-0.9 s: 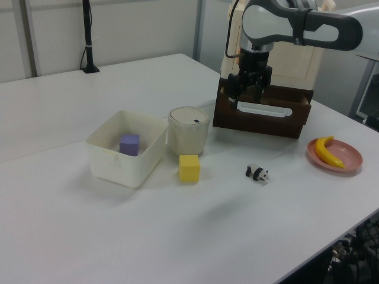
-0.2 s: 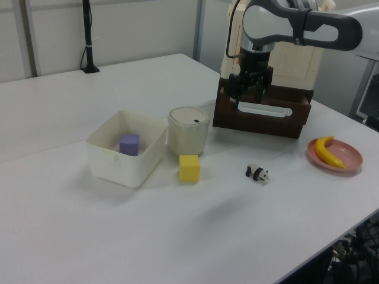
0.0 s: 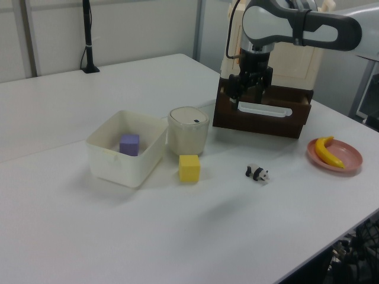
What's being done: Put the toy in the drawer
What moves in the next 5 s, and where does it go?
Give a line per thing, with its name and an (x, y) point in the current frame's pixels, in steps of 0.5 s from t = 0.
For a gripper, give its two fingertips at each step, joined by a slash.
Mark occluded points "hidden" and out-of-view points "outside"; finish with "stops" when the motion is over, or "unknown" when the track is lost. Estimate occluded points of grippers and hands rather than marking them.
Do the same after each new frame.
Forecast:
black and white panda toy: (257, 173) (257, 173) (257, 173) (257, 173) (256, 166) (257, 127) (256, 92) (257, 88) (258, 101) stops
gripper: (257, 102)/(235, 109) (264, 112)/(243, 119) (268, 147)/(247, 153) (268, 164)/(249, 172) (261, 167)/(253, 170) (262, 126)/(254, 129) (259, 87)/(251, 89) (260, 82)/(251, 85) (259, 79)/(240, 86) (242, 90)/(221, 97) (243, 97)/(221, 104)

